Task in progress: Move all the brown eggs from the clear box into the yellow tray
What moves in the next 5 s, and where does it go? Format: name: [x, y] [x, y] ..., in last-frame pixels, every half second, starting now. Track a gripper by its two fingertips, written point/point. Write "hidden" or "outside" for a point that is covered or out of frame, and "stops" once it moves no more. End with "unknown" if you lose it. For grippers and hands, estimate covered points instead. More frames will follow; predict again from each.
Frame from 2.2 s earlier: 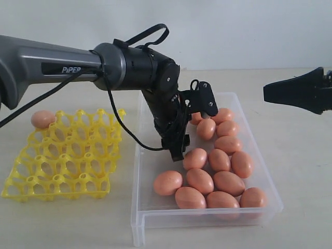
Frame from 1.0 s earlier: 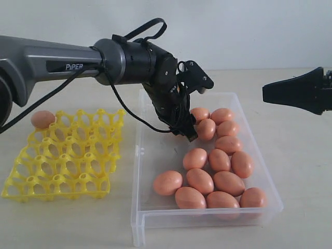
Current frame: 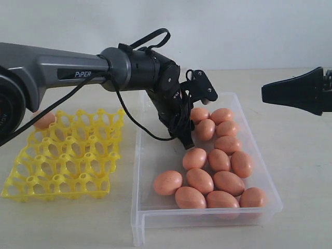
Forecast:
yellow egg tray: [66, 155] [66, 155] [66, 155] [66, 155] [66, 155] [66, 155] [70, 157] [74, 160] [75, 166] [76, 171] [77, 174]
brown egg: [43, 119] [43, 119] [43, 119] [43, 119] [43, 119] [43, 119] [46, 121] [51, 123] [51, 128] [52, 132] [53, 135]
brown egg: hidden hidden [181, 71] [96, 72] [81, 79] [65, 86] [63, 96] [68, 106] [70, 109] [72, 111] [78, 116]
robot's left gripper: [183, 123]/[190, 139] [198, 106]/[208, 121] [177, 70]/[190, 82] [98, 72]/[111, 78] [68, 90]/[75, 91] [69, 90]/[76, 92] [74, 105]/[81, 109] [78, 106]/[84, 109] [80, 109]/[85, 113] [83, 118]/[86, 124] [89, 114]/[92, 121]

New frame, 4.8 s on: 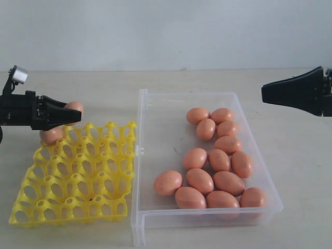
brown egg: [73, 113] [76, 118] [79, 121] [82, 121] [82, 120] [81, 120] stops
robot's left gripper: [84, 112]/[87, 118] [87, 115]/[88, 123] [93, 120]/[93, 129] [94, 120]/[94, 129] [95, 115]/[96, 124] [85, 112]/[86, 121] [87, 118]/[88, 127] [91, 118]/[92, 127] stops

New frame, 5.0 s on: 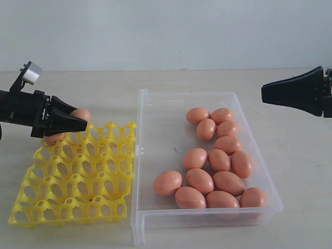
brown egg: [79, 119] [80, 123] [80, 127] [77, 131] stops
robot's left gripper: [91, 118]/[92, 127] [90, 116]/[92, 125] [90, 116]/[92, 125] [90, 115]/[92, 127] [122, 75]/[122, 76] [175, 108]/[175, 109] [161, 105]/[161, 106] [87, 76]/[88, 77] [54, 81]/[56, 82] [48, 75]/[51, 76] [49, 75]/[51, 76]
robot's right gripper: [260, 91]/[260, 91] [260, 91]/[260, 91] [260, 91]/[260, 91] [260, 91]/[260, 91] [260, 91]/[260, 91] [260, 91]/[260, 91] [242, 83]/[242, 83] [206, 60]/[206, 60] [242, 79]/[242, 79] [321, 97]/[321, 97] [217, 101]/[217, 101]

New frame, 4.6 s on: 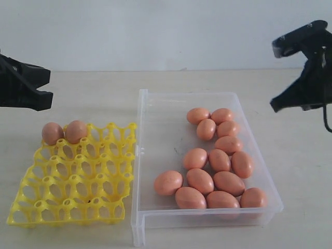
brown egg: [206, 129] [206, 129] [206, 129] [205, 127] [205, 125] [206, 126] [202, 122] [194, 113] [151, 84] [112, 70] [96, 108]
brown egg: [198, 116] [198, 116] [198, 115] [195, 114] [193, 113] [194, 115] [186, 114] [185, 113] hidden hidden [206, 137]
robot's right gripper: [302, 105]/[302, 105] [209, 108]/[210, 108] [196, 125]/[214, 125] [195, 125]/[213, 126] [194, 125]/[210, 123] [193, 126]/[209, 122] [189, 129]/[205, 126] [186, 108]/[201, 104] [126, 54]/[146, 46] [88, 93]/[106, 81] [81, 123]/[91, 110]

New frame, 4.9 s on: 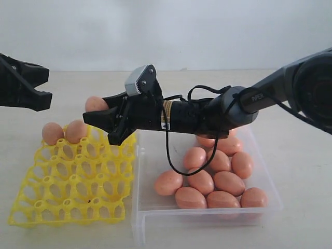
brown egg: [96, 107] [95, 111] [93, 115] hidden hidden hidden hidden [96, 131] stops
robot's right gripper: [83, 117]/[94, 105] [79, 129]/[88, 116] [82, 125]/[92, 113] [79, 128]/[89, 117] [75, 133]/[86, 123] [74, 134]/[91, 120] [70, 71]/[88, 57] [121, 10]/[127, 11] [214, 8]/[214, 8] outside outside

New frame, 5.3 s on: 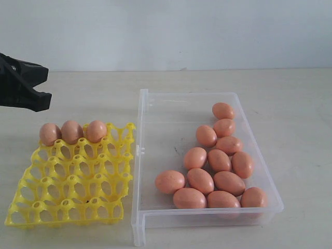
brown egg: [206, 136] [206, 136] [206, 136] [206, 136] [206, 136] hidden hidden [131, 79] [98, 85] [123, 99] [121, 110]
robot's left gripper: [46, 72]/[48, 73] [48, 74]/[50, 75] [52, 80]/[54, 81] [53, 81]/[55, 82] [55, 83]/[57, 84] [55, 83]/[57, 84] [55, 83]/[57, 84] [18, 79]/[21, 80] [2, 88]/[5, 88] outside/[2, 86] outside/[2, 86]
robot's right gripper: outside outside [232, 75]/[232, 75] [194, 125]/[211, 121] [184, 133]/[198, 122] [191, 148]/[206, 139] [181, 122]/[196, 115] [119, 82]/[137, 73] [84, 94]/[100, 82] [110, 112]/[122, 104] [107, 117]/[119, 109]

